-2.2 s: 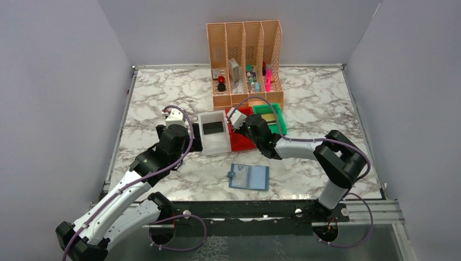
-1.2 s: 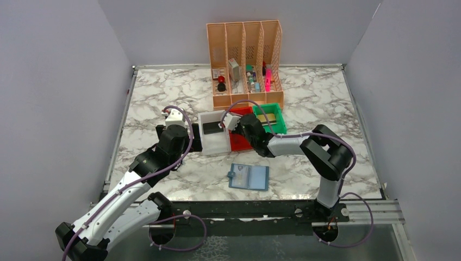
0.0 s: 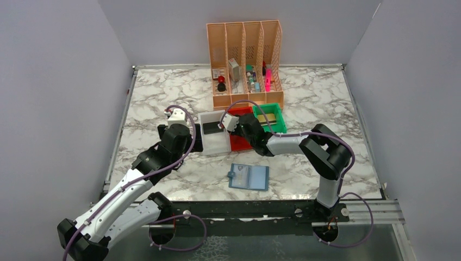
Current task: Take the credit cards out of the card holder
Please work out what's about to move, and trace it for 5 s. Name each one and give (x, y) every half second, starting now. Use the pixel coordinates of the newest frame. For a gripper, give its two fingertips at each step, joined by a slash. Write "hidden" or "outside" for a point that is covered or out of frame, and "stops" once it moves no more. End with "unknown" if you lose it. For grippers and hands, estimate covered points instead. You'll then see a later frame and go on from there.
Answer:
robot's left gripper: (177, 138)/(199, 137) (177, 138)/(199, 138) (177, 138)/(200, 138) (177, 138)/(200, 138) (177, 138)/(200, 138) (177, 138)/(200, 138) (177, 138)/(200, 138) (177, 138)/(200, 139) (178, 138)/(200, 139) (186, 140)/(207, 143) (234, 172)/(246, 179)
robot's right gripper: (239, 124)/(242, 118) (237, 125)/(241, 119) (233, 132)/(235, 130) (235, 136)/(238, 135) (236, 131)/(239, 130) (237, 130)/(240, 129) (236, 130)/(240, 128) (236, 129)/(240, 128) (246, 134)/(256, 133) (254, 163)/(262, 163) (252, 168)/(257, 169)

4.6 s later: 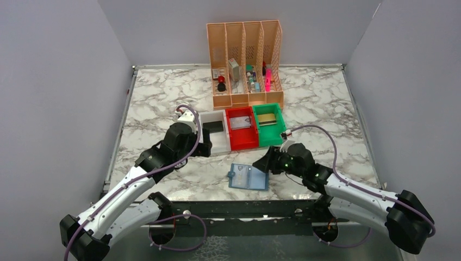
robot's left gripper: (191, 141)/(211, 144) (238, 174)/(249, 182) (243, 177)/(254, 182) (238, 171)/(248, 174) (234, 171)/(243, 174) (233, 173)/(240, 175) (233, 174)/(238, 176) stops
robot's right gripper: (253, 164)/(260, 164) (252, 168)/(257, 169) (254, 167)/(258, 168) (253, 170)/(258, 171) (250, 171)/(254, 172) (247, 174)/(251, 175) stops

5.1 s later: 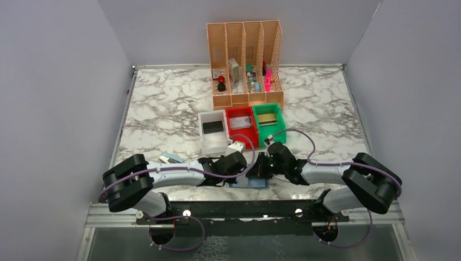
robot's left gripper: (234, 175)/(236, 176) (234, 175)/(235, 176) (232, 175)/(235, 176) (240, 169)/(247, 172) (238, 175)/(243, 177) (239, 175)/(242, 177) stops

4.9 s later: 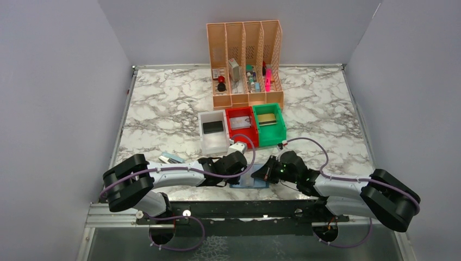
silver credit card: (248, 175) (250, 175) (250, 175) (250, 175) (250, 175) (252, 174) (254, 173) (254, 166) (253, 148) (251, 131) (242, 122)
robot's left gripper: (237, 176)/(240, 177) (236, 176)/(241, 177) (242, 173)/(249, 176) (243, 178)/(247, 179) (243, 178)/(246, 179) (241, 178)/(245, 179) (236, 167)/(244, 170) (205, 148)/(226, 152) (188, 143)/(210, 145) (174, 141)/(197, 139) (174, 140)/(197, 138)
robot's right gripper: (252, 175)/(252, 175) (254, 175)/(254, 175) (255, 176)/(255, 176) (254, 176)/(255, 176) (252, 176)/(253, 176) (256, 174)/(256, 174) (258, 173)/(258, 173) (258, 167)/(258, 167) (258, 151)/(258, 151) (253, 132)/(253, 132) (245, 121)/(245, 121)

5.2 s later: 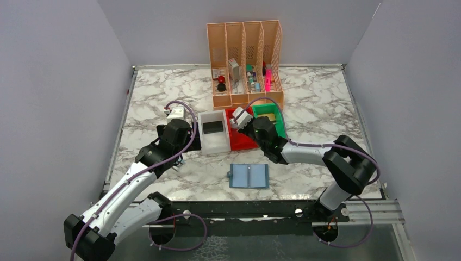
robot's right gripper: (244, 119)/(244, 119) (242, 121)/(242, 121) (240, 121)/(240, 121) (240, 124)/(241, 122) (240, 125)/(241, 121) (240, 121)/(243, 116) (236, 131)/(238, 131) (238, 136)/(240, 135) (238, 131)/(240, 130) (240, 127)/(243, 126) (237, 127)/(242, 126)

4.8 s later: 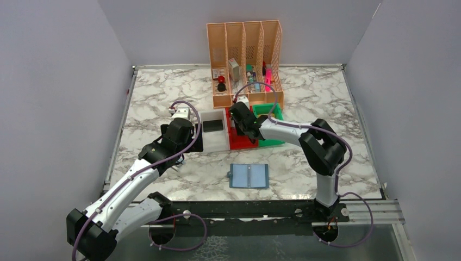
robot's right gripper: (239, 129)/(242, 128) (240, 137)/(248, 135) (242, 166)/(252, 163) (234, 177)/(246, 173) (232, 178)/(245, 174) (233, 176)/(242, 174) (237, 175)/(240, 174) (234, 177)/(246, 174) (231, 178)/(245, 174) (237, 176)/(241, 175) (240, 174)/(243, 174)

